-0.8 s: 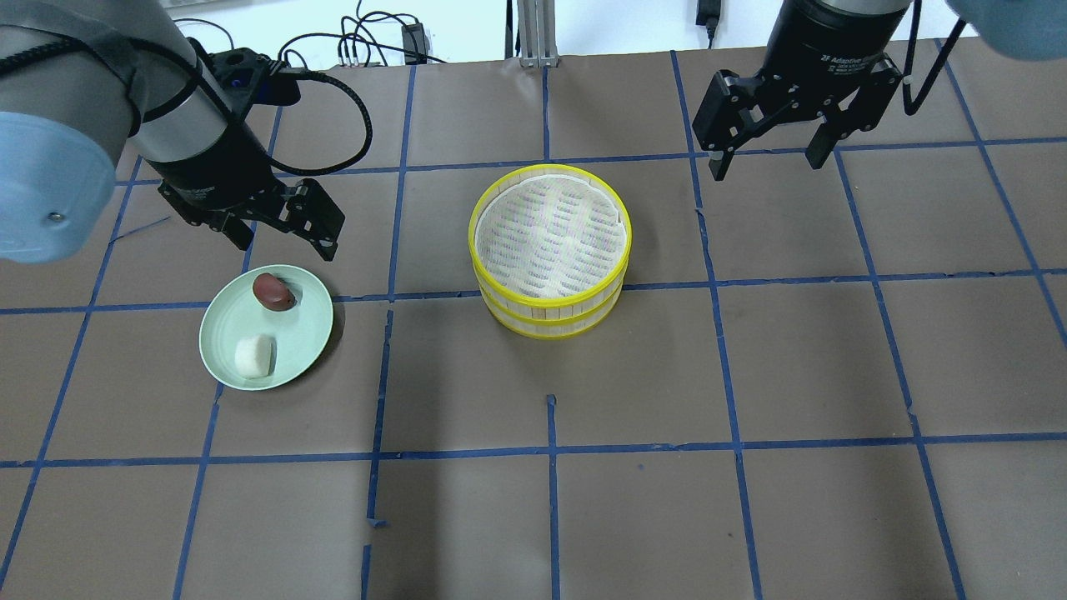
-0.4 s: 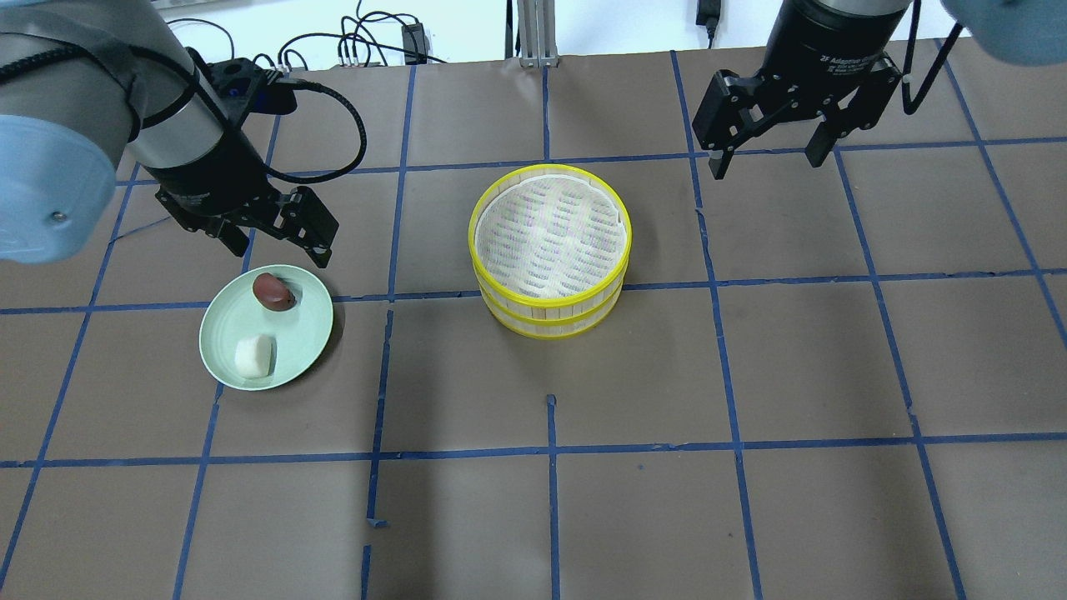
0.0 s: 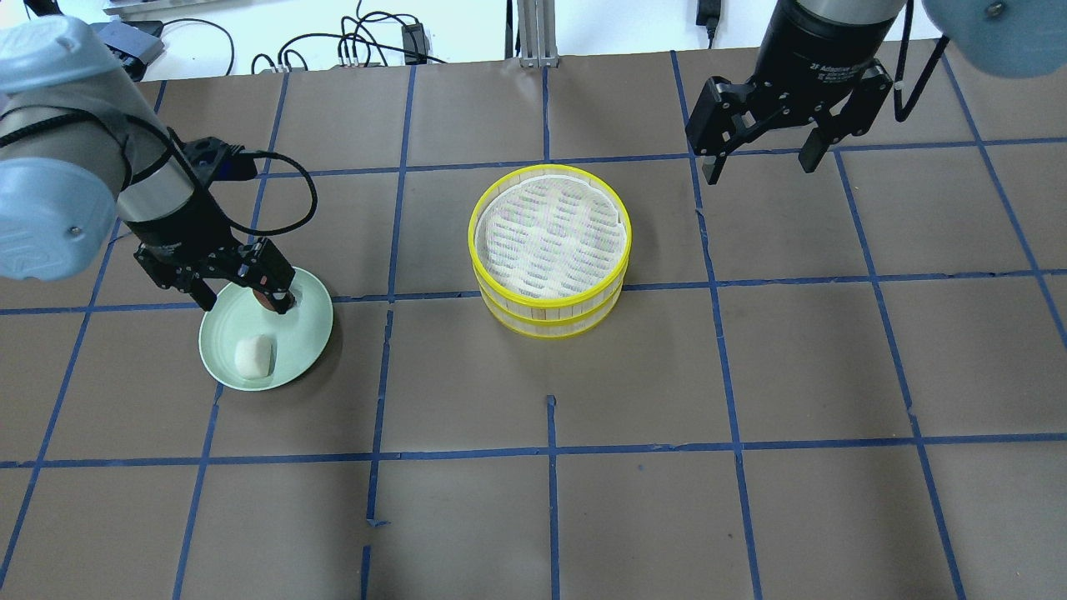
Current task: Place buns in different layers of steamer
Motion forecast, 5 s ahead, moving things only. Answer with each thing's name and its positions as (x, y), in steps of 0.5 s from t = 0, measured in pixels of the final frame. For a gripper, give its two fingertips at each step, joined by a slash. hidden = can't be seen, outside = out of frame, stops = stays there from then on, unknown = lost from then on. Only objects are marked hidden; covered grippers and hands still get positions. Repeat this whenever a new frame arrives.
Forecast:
white bun: (253, 355) (253, 355) (253, 355) (250, 349) (280, 304) (356, 255) (500, 231) (524, 231) (537, 232) (537, 232) hidden
yellow-rimmed steamer layer: (550, 240) (550, 240) (550, 240) (554, 239) (593, 217) (654, 198) (731, 203) (733, 201) (713, 198) (650, 192) (584, 211)
robot's left gripper: (216, 302)/(284, 304) (216, 326)/(275, 325) (225, 336)/(278, 338) (248, 339)/(261, 340) (248, 298)/(255, 298) (350, 235)/(355, 234) (495, 216)/(499, 215) (519, 232)/(538, 225) (425, 218)/(481, 217) (264, 254)/(319, 265) (244, 281)/(292, 293)
robot's right gripper: (710, 176)/(798, 166) (638, 182)/(712, 177) (607, 214)/(667, 212) (618, 226)/(647, 226) (646, 216)/(652, 216) (754, 176)/(761, 176) (811, 170)/(817, 168) (812, 174)/(818, 172) (805, 170)/(811, 169) (738, 173)/(744, 172) (641, 197)/(647, 197)

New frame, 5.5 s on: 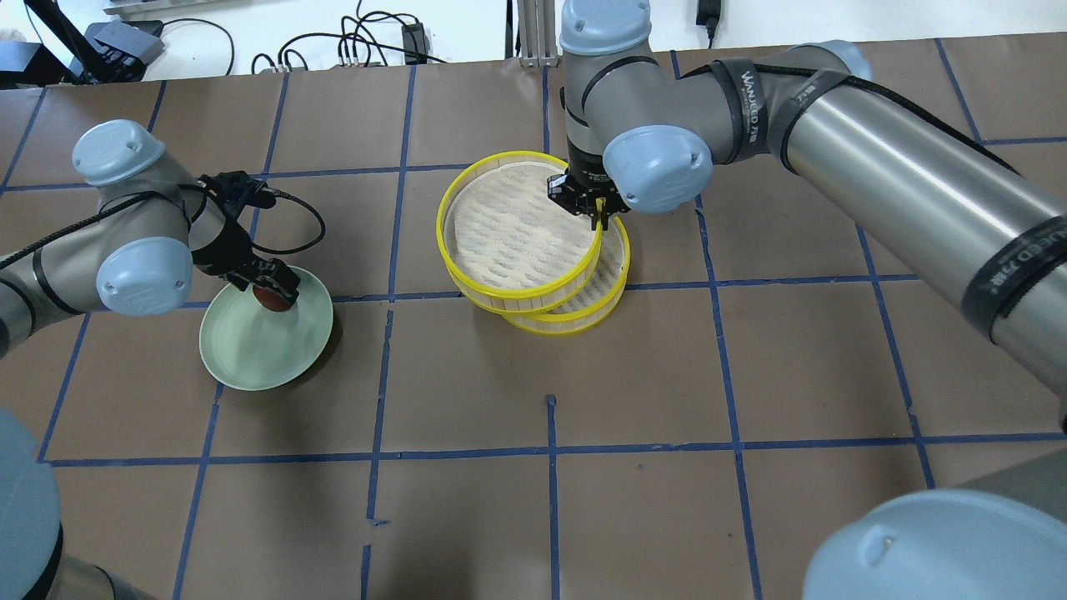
reddish-brown bun: (273, 292) (273, 293) (323, 256) (379, 214) (425, 205) (472, 197) (514, 214) (511, 244) (502, 255) stops
yellow-rimmed steamer layer: (518, 232) (553, 227) (556, 231) (555, 235) stops
robot's left gripper: (249, 287)/(294, 298) (256, 296)/(286, 303) (261, 279)/(271, 281) (369, 222)/(376, 222) (443, 190)/(450, 189) (477, 190)/(484, 189) (519, 208)/(526, 206) (503, 217)/(556, 204) (415, 210)/(480, 221) (293, 237)/(369, 251) (263, 245)/(343, 261)
robot's right gripper: (597, 223)/(603, 222) (630, 216)/(636, 215) (638, 223)/(644, 223) (632, 230)/(638, 230) (630, 231)/(636, 231) (619, 231)/(640, 231) (637, 201)/(704, 196) (715, 181)/(796, 171) (719, 179)/(806, 169) stops

